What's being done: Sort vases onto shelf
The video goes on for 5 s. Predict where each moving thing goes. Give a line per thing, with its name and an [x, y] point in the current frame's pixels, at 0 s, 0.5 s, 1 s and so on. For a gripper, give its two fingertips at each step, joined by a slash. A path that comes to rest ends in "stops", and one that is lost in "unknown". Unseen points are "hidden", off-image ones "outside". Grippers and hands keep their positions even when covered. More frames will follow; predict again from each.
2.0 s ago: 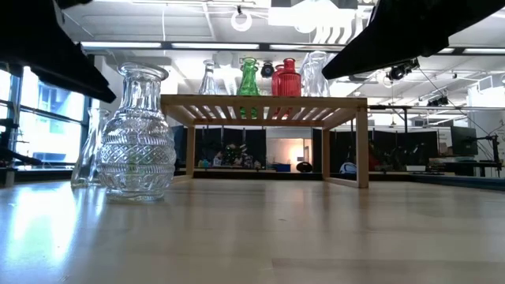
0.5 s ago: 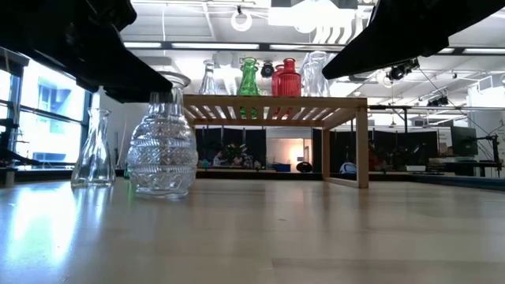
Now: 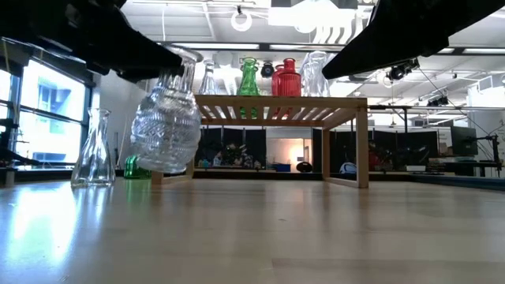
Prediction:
round patterned clear glass vase: [168, 113] [178, 89] [188, 64] [197, 48] [204, 64] [210, 77] [208, 78] [198, 77] stops
robot's left gripper: [185, 70]/[181, 63] [186, 30]/[184, 21] outside [200, 31]/[207, 27] [207, 55]/[214, 52] [210, 59]/[217, 57] [207, 61]/[217, 58] [204, 59]/[214, 56] [206, 59]/[215, 56] [203, 61]/[215, 57] [202, 63]/[214, 60]

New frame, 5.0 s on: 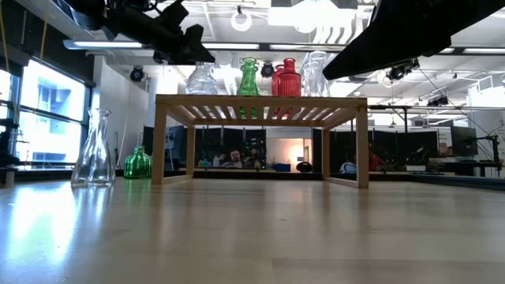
robot's left gripper: [202, 63]/[214, 60] [198, 61]/[209, 59] [183, 71]/[191, 71] [190, 102]/[195, 103] [193, 86]/[195, 86] [184, 62]/[184, 62] [177, 34]/[177, 34] [159, 37]/[159, 36] [116, 69]/[113, 66] [110, 102]/[105, 103] [104, 118]/[99, 119]
robot's right gripper: [325, 74]/[325, 74] [326, 74]/[326, 74] [326, 74]/[326, 74] [326, 74]/[326, 74] [327, 75]/[327, 75] [326, 75]/[326, 75] [281, 73]/[285, 78] [246, 75]/[258, 83] stops

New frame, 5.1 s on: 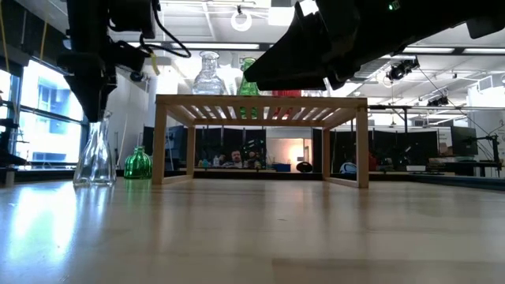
tall tapered clear glass vase: [96, 150] [110, 150] [113, 150] [113, 150] [113, 150] [114, 150] [116, 149] [123, 148] [126, 148] stops
robot's left gripper: [100, 120]/[94, 121] [91, 121]/[89, 121] [93, 118]/[92, 118] [88, 135]/[83, 138] [111, 116]/[114, 116] [118, 117]/[119, 118] [118, 118]/[119, 118] [115, 107]/[113, 104] [140, 65]/[140, 65] [116, 72]/[116, 72] [112, 127]/[112, 127]
robot's right gripper: [247, 77]/[258, 85] [248, 80]/[259, 87] [251, 76]/[261, 84] [262, 68]/[270, 75] [263, 69]/[272, 76] [263, 69]/[271, 76] [263, 68]/[271, 76] [263, 68]/[271, 76] [264, 70]/[272, 77] [242, 72]/[253, 84] [232, 71]/[245, 83]

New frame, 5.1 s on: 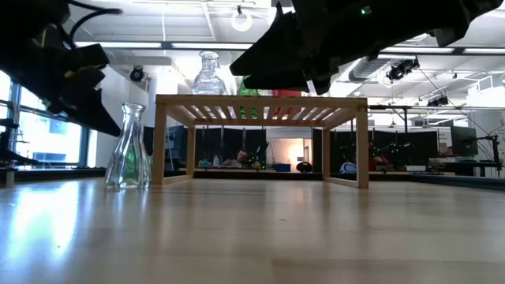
tall tapered clear glass vase: [129, 148] [148, 148] [163, 148] [176, 148] [188, 147] [197, 146] stops
robot's left gripper: [120, 132]/[120, 132] [153, 128]/[153, 128] [146, 141]/[146, 141] [165, 144]/[165, 144] [186, 132]/[186, 132] [192, 101]/[192, 101] [180, 85]/[180, 85] [179, 52]/[179, 52] [179, 26]/[179, 26] [175, 42]/[175, 42] [175, 45]/[175, 45]
robot's right gripper: [233, 71]/[245, 83] [243, 77]/[246, 81] [245, 93]/[249, 96] [240, 94]/[249, 101] [239, 96]/[248, 102] [238, 98]/[246, 104] [252, 120]/[253, 120] [252, 118]/[255, 118] [237, 93]/[250, 100] [224, 79]/[241, 89] [184, 89]/[212, 98]

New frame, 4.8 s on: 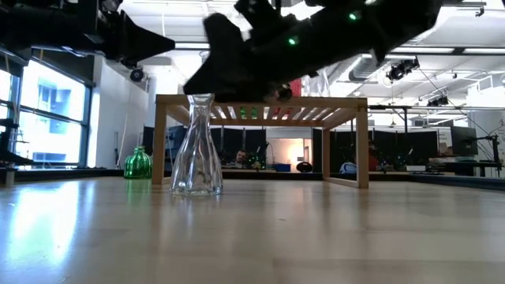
tall tapered clear glass vase: [197, 146] [197, 146] [197, 146] [201, 127] [225, 96] [275, 85] [325, 75] [337, 73] [335, 75] stops
robot's right gripper: [188, 90]/[215, 97] [183, 95]/[211, 105] [189, 105]/[202, 111] [190, 101]/[198, 103] [209, 50]/[216, 54] outside [325, 52]/[331, 52] [331, 55]/[337, 56] [328, 59]/[333, 60] [324, 59]/[334, 61] [321, 58]/[336, 61]

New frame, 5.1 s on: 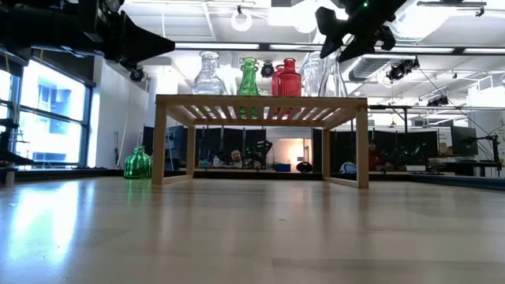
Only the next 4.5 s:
robot's right gripper: [321, 57]/[336, 60] [320, 55]/[335, 57] [318, 55]/[334, 58] [315, 54]/[333, 58] [316, 42]/[333, 47] [318, 41]/[335, 46] [320, 37]/[336, 42] [328, 35]/[341, 43] [401, 11]/[400, 20] outside

